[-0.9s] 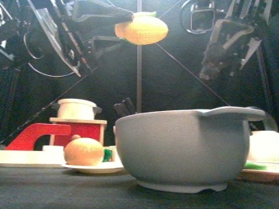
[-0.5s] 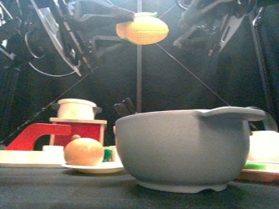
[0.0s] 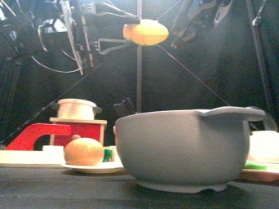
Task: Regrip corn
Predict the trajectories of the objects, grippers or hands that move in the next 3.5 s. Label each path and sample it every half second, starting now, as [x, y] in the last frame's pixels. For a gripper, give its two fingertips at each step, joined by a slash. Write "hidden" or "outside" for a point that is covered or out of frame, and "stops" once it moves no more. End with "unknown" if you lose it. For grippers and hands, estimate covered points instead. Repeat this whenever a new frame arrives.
yellow toy corn: [146, 32] [147, 37] [147, 39] [148, 38] [149, 38] stops
left gripper: [140, 21]/[135, 42] [141, 26]/[137, 47] [142, 27]/[138, 48] [142, 26]/[138, 48] [143, 25]/[139, 47] [143, 25]/[139, 47] [144, 25]/[140, 48] [145, 26]/[140, 48]
right gripper: [170, 31]/[173, 47] [160, 18]/[162, 36] [153, 18]/[156, 33] [148, 26]/[154, 36] [142, 35]/[151, 39] [141, 38]/[150, 41] [141, 39]/[151, 41] [143, 41]/[151, 42]

